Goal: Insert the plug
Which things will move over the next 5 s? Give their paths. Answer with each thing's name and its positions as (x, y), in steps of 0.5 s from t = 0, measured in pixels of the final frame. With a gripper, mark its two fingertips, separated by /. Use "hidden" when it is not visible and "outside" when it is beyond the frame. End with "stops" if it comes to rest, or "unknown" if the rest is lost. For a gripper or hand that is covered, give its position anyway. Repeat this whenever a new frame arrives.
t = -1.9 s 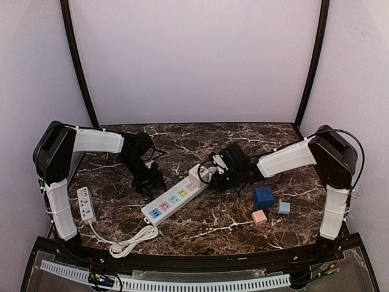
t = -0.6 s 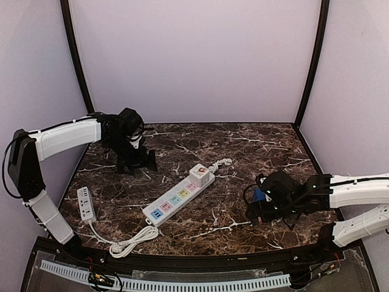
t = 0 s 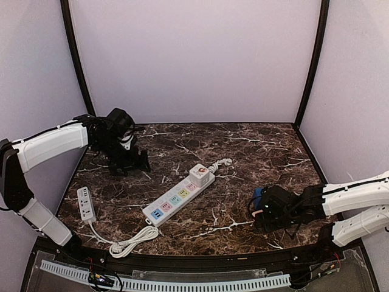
pink plug adapter: (259, 217) (259, 217) (255, 209) (241, 180) (220, 171) (207, 173) stops
robot's left gripper: (128, 175)/(150, 171) (124, 180)/(146, 176) (125, 179)/(146, 174) (134, 173)/(151, 161) (162, 170)/(175, 155) (187, 171)/(199, 156) (196, 170)/(202, 162) (200, 164)/(205, 157) (200, 166)/(203, 162) (200, 167)/(203, 163) (199, 170)/(204, 163)
robot's right gripper: (255, 224)/(273, 219) (253, 223)/(266, 219) (253, 216)/(261, 212) (239, 187)/(246, 182) (219, 180)/(224, 172) (206, 183)/(211, 174) (206, 183)/(211, 174) (207, 183)/(212, 174) stops

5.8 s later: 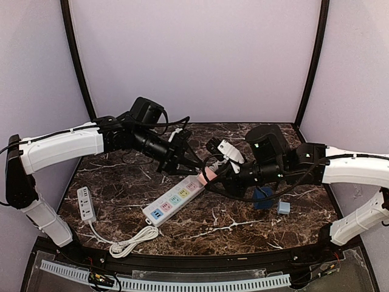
pink plug adapter: (207, 176) (206, 177) (208, 175) (213, 161) (217, 137) (219, 123) (219, 122) (220, 122) (221, 124) (222, 125) (232, 130)
robot's left gripper: (198, 173)/(203, 167) (198, 173)/(200, 171) (198, 172)/(199, 171) (204, 157)/(204, 156) (206, 130)/(206, 130) (207, 121)/(207, 121) (208, 118)/(208, 118) (209, 119)/(209, 119) (210, 119)/(210, 119) (210, 137)/(211, 115) (164, 161)/(184, 153)
robot's right gripper: (206, 186)/(212, 178) (206, 188)/(211, 180) (205, 188)/(213, 178) (218, 175)/(235, 162) (241, 128)/(253, 140) (237, 115)/(240, 135) (230, 112)/(231, 131) (224, 113)/(225, 127) (223, 116)/(223, 125) (223, 120)/(223, 126) (243, 136)/(245, 142)

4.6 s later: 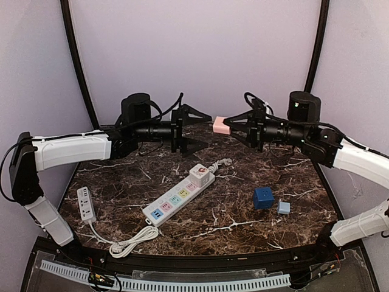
pink plug adapter: (222, 125) (234, 131) (246, 137) (258, 142) (263, 144) (267, 146) (273, 151) (269, 161) (261, 171) (232, 179) (220, 187)
power strip with coloured sockets: (179, 198) (179, 198) (179, 198) (179, 198) (181, 197) (184, 197) (197, 201) (204, 211) (206, 214) stops
white cube adapter: (199, 175) (199, 175) (199, 175) (199, 175) (200, 173) (201, 170) (211, 171) (219, 181) (222, 185) (222, 185) hidden
robot's left gripper: (206, 144)/(210, 119) (156, 167)/(178, 166) (151, 192)/(170, 204) (155, 197)/(172, 211) (161, 200)/(175, 211) (166, 201)/(182, 210) (183, 209)/(202, 215) (189, 221)/(209, 228) (184, 225)/(208, 236) (164, 192)/(189, 199) (130, 185)/(153, 194)
robot's right gripper: (224, 123)/(225, 129) (245, 139)/(247, 145) (252, 141)/(255, 146) (260, 139)/(263, 144) (264, 141)/(267, 146) (267, 143)/(270, 148) (274, 148)/(278, 152) (269, 160)/(274, 163) (262, 166)/(266, 171) (229, 175)/(235, 181) (213, 184)/(219, 188)

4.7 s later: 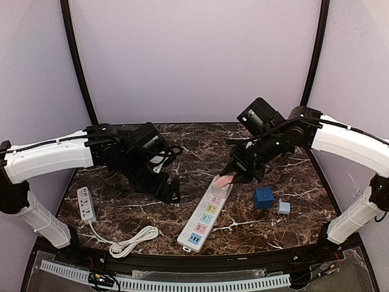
pink plug adapter: (223, 181) (219, 190) (215, 198) (212, 203) stops
robot's left gripper: (154, 192)/(179, 200) (123, 185)/(146, 194) (115, 186)/(138, 197) (115, 188)/(136, 197) (114, 183)/(134, 191) (115, 184)/(135, 192) (114, 183)/(134, 191) (113, 183)/(134, 190) stops
robot's right gripper: (222, 176)/(228, 181) (212, 188)/(219, 192) (210, 200)/(217, 203) stops

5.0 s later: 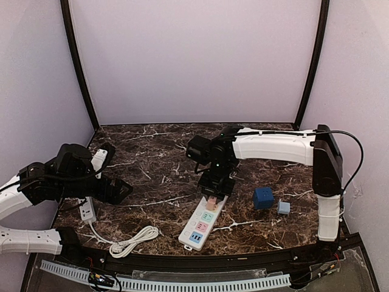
robot's right gripper: (210, 199)/(216, 202) (210, 200)/(216, 202) (209, 200)/(215, 202) (208, 201)/(214, 203) (208, 203)/(214, 205) (207, 204)/(214, 206) (207, 204)/(214, 206) (207, 204)/(214, 205) (200, 200)/(224, 205) (205, 180)/(233, 188) (242, 190)/(270, 193)

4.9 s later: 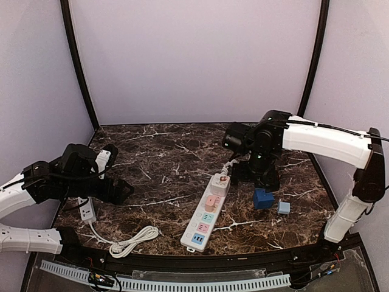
dark blue cube adapter: (263, 198) (263, 198) (263, 198) (263, 198) (260, 197) (247, 183) (233, 177) (210, 180) (189, 180) (177, 179) (176, 179)
robot's left gripper: (112, 182)/(133, 189) (113, 182)/(134, 190) (113, 182)/(134, 190) (112, 182)/(134, 190) (112, 182)/(134, 190) (110, 164)/(129, 176) (126, 148)/(139, 166) (149, 153)/(156, 177) (167, 161)/(172, 187) (170, 166)/(173, 189) (172, 167)/(174, 186)
robot's right gripper: (237, 187)/(266, 191) (248, 192)/(275, 191) (251, 192)/(276, 188) (252, 194)/(274, 191) (254, 196)/(268, 194) (241, 178)/(256, 181) (229, 169)/(243, 176) (203, 173)/(217, 180) (177, 176)/(192, 183) (170, 171)/(185, 179) (168, 171)/(183, 178)

